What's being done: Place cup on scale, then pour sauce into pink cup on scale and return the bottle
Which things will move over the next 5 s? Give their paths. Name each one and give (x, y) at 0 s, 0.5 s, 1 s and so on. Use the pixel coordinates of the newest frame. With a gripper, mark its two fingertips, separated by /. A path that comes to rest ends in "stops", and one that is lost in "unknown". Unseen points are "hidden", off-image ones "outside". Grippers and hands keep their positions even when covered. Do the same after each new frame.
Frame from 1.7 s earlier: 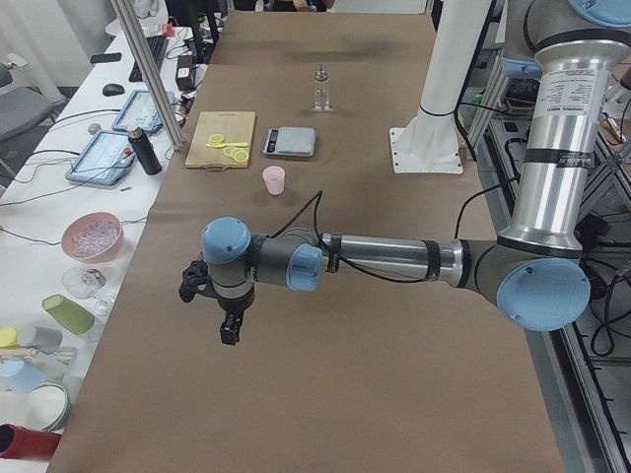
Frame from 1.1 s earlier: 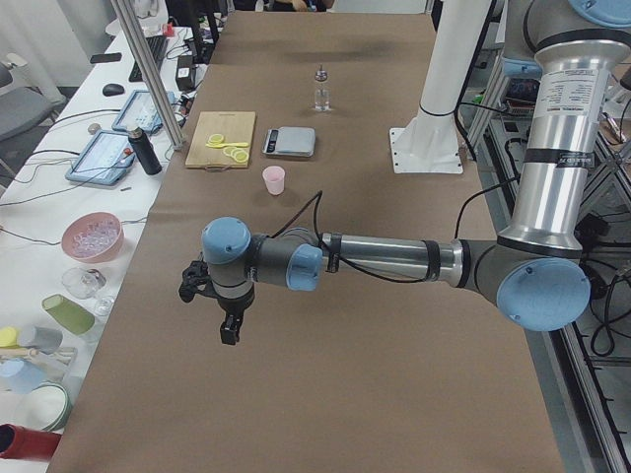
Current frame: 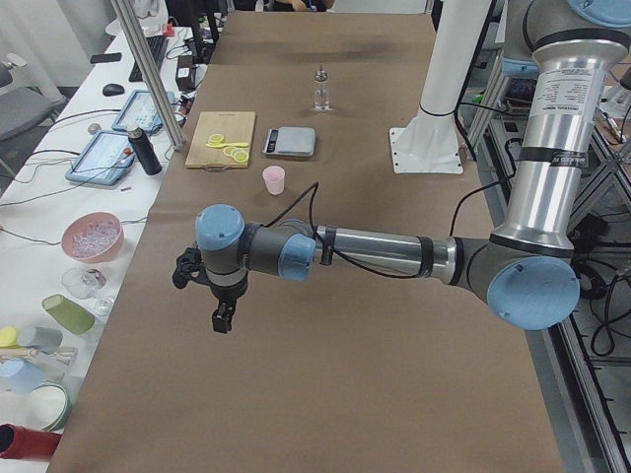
robot's left gripper: (228, 328)/(241, 295) (223, 319)/(237, 288) (236, 322)/(248, 290) (243, 315)/(256, 284) (245, 300)/(258, 270) (248, 241)/(253, 216) (269, 183)/(272, 162) (267, 182)/(270, 162) (265, 189)/(268, 169) (267, 195)/(270, 177) (272, 190)/(273, 183)

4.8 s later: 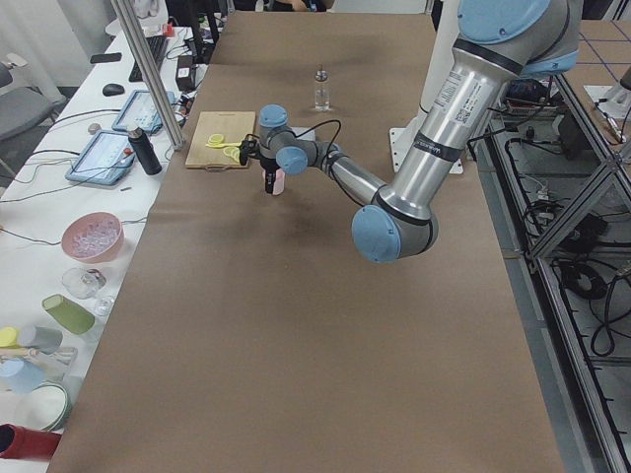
pink cup: (274, 179) (269, 164) (265, 149) (268, 135) (279, 122) (284, 122) (288, 125) stops
robot's left gripper: (269, 193)/(271, 179) (275, 185)/(275, 185) (263, 163)/(263, 163) (268, 133)/(268, 133) (282, 124)/(282, 124) (291, 126)/(291, 125) (293, 127)/(293, 127) (291, 132)/(287, 120) (289, 128)/(284, 111) stops
robot's right gripper: (315, 4)/outside (312, 3)/outside (308, 2)/outside (303, 10)/(297, 3) (313, 22)/(308, 15) (316, 24)/(310, 17) (317, 24)/(311, 18) (315, 24)/(309, 18) (317, 31)/(310, 23) (331, 40)/(324, 33) (343, 56)/(335, 47)

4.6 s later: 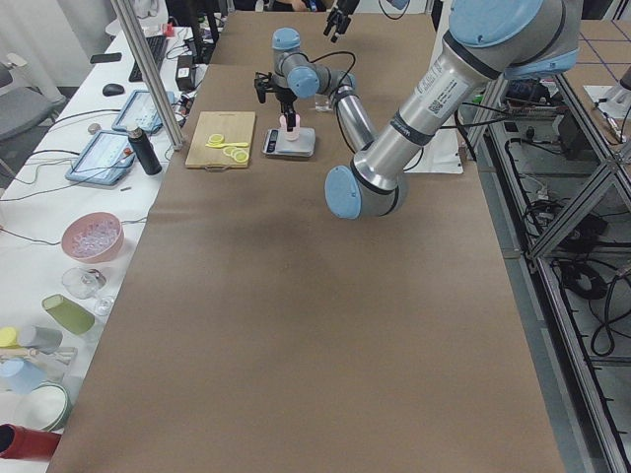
robot's left gripper: (289, 131)/(284, 114) (289, 134)/(284, 116) (289, 137)/(284, 120) (289, 139)/(284, 121) (289, 140)/(284, 123) (288, 143)/(284, 126) (288, 144)/(284, 126) (288, 144)/(283, 126) (288, 145)/(283, 128) (282, 145)/(278, 127) (280, 146)/(276, 128)
robot's right gripper: (333, 42)/(327, 36) (344, 59)/(336, 49) (347, 72)/(340, 61) (346, 81)/(339, 72) (344, 88)/(337, 78) (341, 90)/(334, 79) (334, 90)/(327, 79) (329, 90)/(323, 79) (327, 92)/(321, 80) (323, 97)/(317, 87) (322, 98)/(315, 89)

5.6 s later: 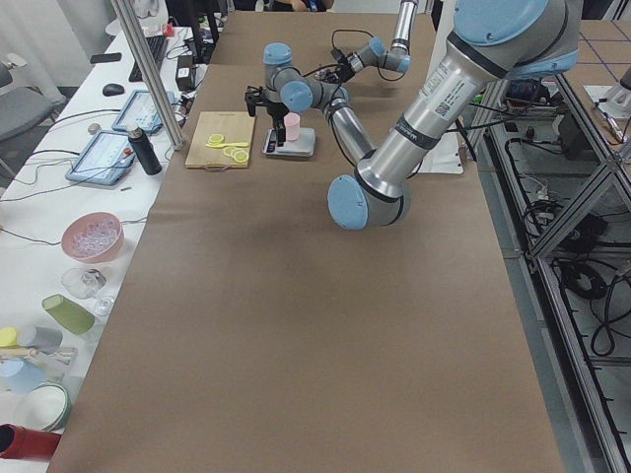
clear glass sauce bottle: (321, 92) (321, 84) (318, 76) (307, 74) (298, 73) (294, 77) (290, 81) (286, 89) (284, 92) stops
robot's left gripper: (280, 146)/(276, 128) (280, 146)/(276, 129) (272, 149)/(269, 131) (260, 158)/(259, 140) (243, 181)/(246, 161) (230, 208)/(240, 186) (233, 226)/(243, 203) (234, 231)/(244, 209) (234, 234)/(244, 212) (233, 236)/(244, 214) (233, 240)/(243, 218)
robot's right gripper: (321, 98)/(315, 89) (320, 91)/(315, 84) (317, 82)/(312, 73) (306, 80)/(301, 70) (299, 83)/(293, 69) (295, 86)/(288, 72) (290, 90)/(283, 76) (285, 95)/(278, 82) (283, 93)/(276, 81) stops

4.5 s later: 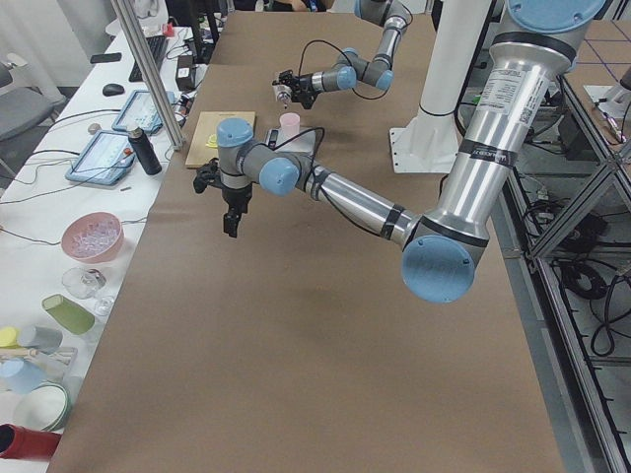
clear glass sauce bottle: (282, 93) (281, 91) (280, 90) (280, 90) (281, 82) (282, 70) (283, 64) (285, 63) (285, 67) stops
robot's right gripper: (281, 95)/(274, 84) (280, 93)/(272, 83) (279, 92)/(272, 82) (278, 91)/(271, 80) (279, 94)/(273, 80) (279, 81)/(273, 66) (282, 71)/(278, 58) (283, 70)/(280, 61) (282, 73)/(280, 65) (283, 77)/(281, 69) (283, 79)/(281, 72)

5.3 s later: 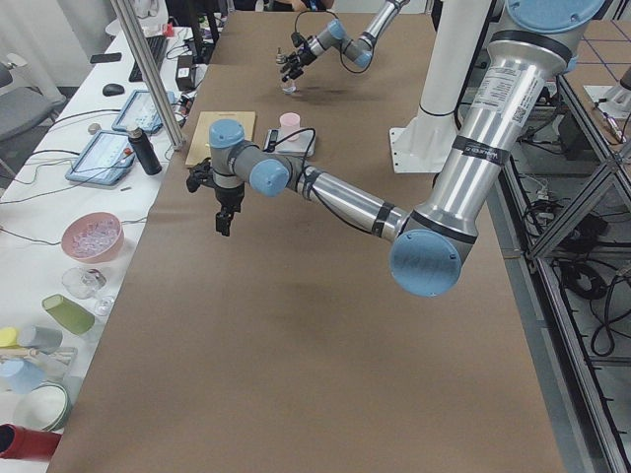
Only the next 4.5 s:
robot's left gripper: (226, 235)/(237, 213) (226, 235)/(236, 213) (225, 236)/(236, 214) (225, 236)/(236, 214) (224, 236)/(235, 215) (224, 236)/(235, 214) (224, 236)/(235, 214) (222, 228)/(233, 207) (221, 227)/(232, 206) (201, 263)/(214, 239)
robot's right gripper: (284, 80)/(282, 73) (284, 82)/(282, 74) (283, 83)/(282, 75) (283, 84)/(281, 76) (284, 84)/(281, 73) (290, 77)/(287, 67) (303, 66)/(299, 56) (306, 43)/(302, 36) (296, 11)/(293, 3) outside

